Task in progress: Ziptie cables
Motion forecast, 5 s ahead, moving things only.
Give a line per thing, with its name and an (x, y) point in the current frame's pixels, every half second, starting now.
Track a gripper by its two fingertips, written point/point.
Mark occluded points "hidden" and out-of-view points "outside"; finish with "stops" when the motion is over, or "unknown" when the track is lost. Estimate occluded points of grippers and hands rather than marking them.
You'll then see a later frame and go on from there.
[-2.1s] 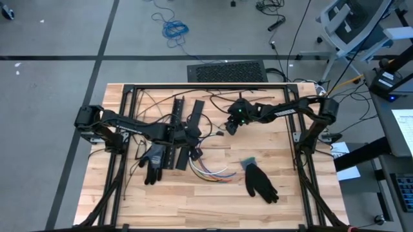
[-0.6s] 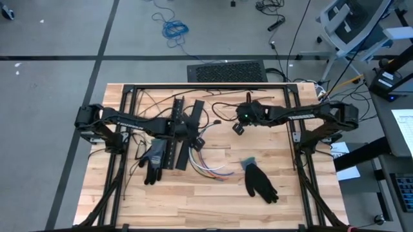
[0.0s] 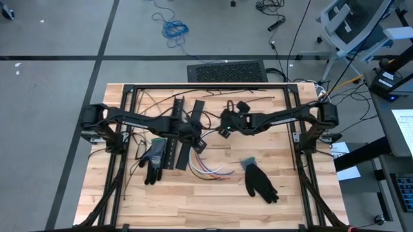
looped black zip tie: (214, 126) (213, 121) (210, 124) (209, 122) (208, 121) (204, 117) (203, 117) (204, 119) stops

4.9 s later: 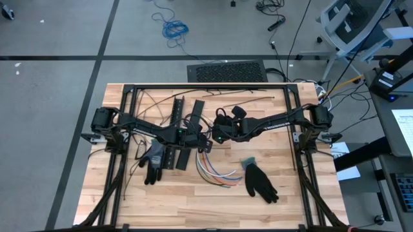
looped black zip tie: (206, 121) (207, 118) (208, 119) (208, 119) (207, 119) (206, 119) (205, 120) (205, 121) (203, 121) (206, 122) (217, 120)
flat black strip: (190, 135) (190, 135) (190, 135) (190, 135) (190, 135) (190, 135) (190, 135) (190, 135) (190, 135) (190, 135) (203, 142)
robot's left gripper: (204, 138)/(204, 138) (202, 141)/(202, 141) (203, 140)/(203, 140) (205, 139)/(205, 139) (204, 138)/(204, 138) (202, 138)/(202, 138) (202, 138)/(202, 138) (199, 138)/(200, 138) (198, 138)/(198, 138) (195, 138)/(195, 138) (203, 145)/(203, 145)
robot's right gripper: (223, 119)/(223, 119) (224, 116)/(224, 116) (225, 120)/(225, 120) (224, 118)/(224, 118) (222, 118)/(222, 118) (222, 119)/(222, 119) (219, 120)/(219, 120) (220, 121)/(220, 121) (216, 123)/(216, 123) (227, 120)/(227, 120) (232, 120)/(232, 120)

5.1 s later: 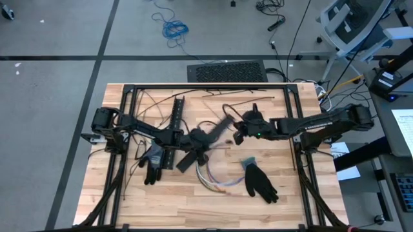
multicolored wire bundle with black connector: (210, 168) (200, 169) (199, 157) (185, 138) (183, 139) (180, 139) (185, 146) (195, 155) (189, 142) (176, 95) (155, 90)
looped black zip tie: (219, 119) (232, 128) (237, 140) (224, 155) (214, 153) (217, 153) (215, 156) (211, 162) (209, 165) (208, 148) (206, 149)
flat black strip: (205, 144) (209, 147) (211, 139) stops
perforated black rail: (174, 133) (165, 132) stops
robot's left gripper: (211, 150)/(211, 150) (193, 148)/(193, 148) (196, 131)/(196, 131) (178, 123)/(178, 123) (176, 122)/(176, 123) (171, 120)/(171, 121) (189, 137)/(189, 138) (202, 141)/(202, 141) (193, 124)/(193, 124) (165, 76)/(165, 76) (148, 75)/(148, 75)
robot's right gripper: (234, 124)/(234, 124) (245, 134)/(245, 134) (242, 135)/(242, 135) (231, 155)/(231, 155) (220, 156)/(220, 156) (223, 151)/(225, 146) (243, 114)/(249, 108) (250, 111)/(256, 106) (250, 116)/(255, 109) (243, 143)/(245, 135) (214, 149)/(216, 142)

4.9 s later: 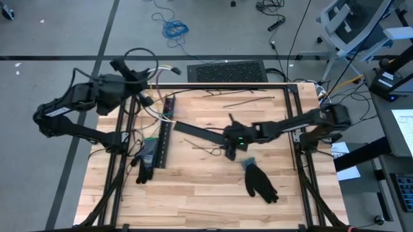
multicolored wire bundle with black connector: (155, 89) (156, 96) stops
robot's left gripper: (150, 71)/(150, 71) (150, 81)/(150, 81) stops
robot's right gripper: (219, 147)/(221, 140) (204, 155)/(205, 149) (202, 152)/(203, 146) (203, 145)/(204, 140) (203, 150)/(204, 145) (203, 149)/(205, 144) (204, 149)/(205, 145) (204, 149)/(204, 146) (204, 148)/(204, 147) (202, 149)/(202, 146) (202, 151)/(203, 146)

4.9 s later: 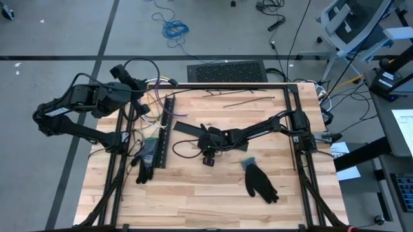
multicolored wire bundle with black connector: (156, 99) (156, 99) (168, 108) (180, 116) (192, 124) (197, 131) (197, 127) (197, 127) (199, 128) (204, 131) (208, 132)
looped black zip tie: (208, 150) (206, 150) (215, 136) (224, 122) (233, 109) (228, 107) (226, 106) (223, 104) (218, 103) (217, 105) (217, 108)
robot's left gripper: (148, 81)/(148, 81) (148, 81)/(148, 81) (145, 80)/(145, 80) (152, 88)/(152, 88) (188, 108)/(188, 108) (197, 117)/(197, 118) (196, 112)/(196, 112) (196, 112)/(196, 112) (200, 112)/(200, 113) (208, 118)/(208, 118) (212, 119)/(212, 119)
robot's right gripper: (202, 151)/(203, 146) (205, 149)/(205, 149) (210, 130)/(210, 130) (235, 102)/(235, 102) (234, 102)/(234, 102) (230, 99)/(230, 99) (229, 97)/(229, 97) (227, 94)/(227, 94) (217, 97)/(217, 97) (218, 95)/(218, 95) (216, 100)/(216, 100)

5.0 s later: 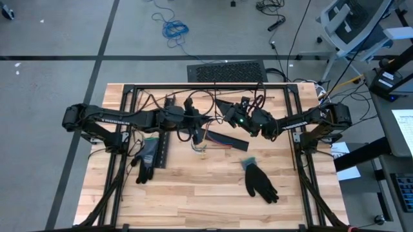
multicolored wire bundle with black connector: (208, 132) (209, 132) (210, 133) (210, 131) (211, 127) (212, 123) (212, 121) stops
robot's left gripper: (212, 119)/(212, 119) (215, 120)/(215, 120) (215, 120)/(215, 120) (214, 120)/(214, 120) (211, 114)/(211, 114) (213, 107)/(213, 107) stops
robot's right gripper: (216, 100)/(216, 100) (215, 101)/(215, 101) (214, 102)/(215, 102) (217, 95)/(219, 93) (238, 93)/(242, 89) (233, 109)/(237, 106) (228, 104)/(232, 100) (224, 114)/(228, 107) (226, 103)/(233, 96) (225, 105)/(231, 97) (223, 104)/(228, 98)

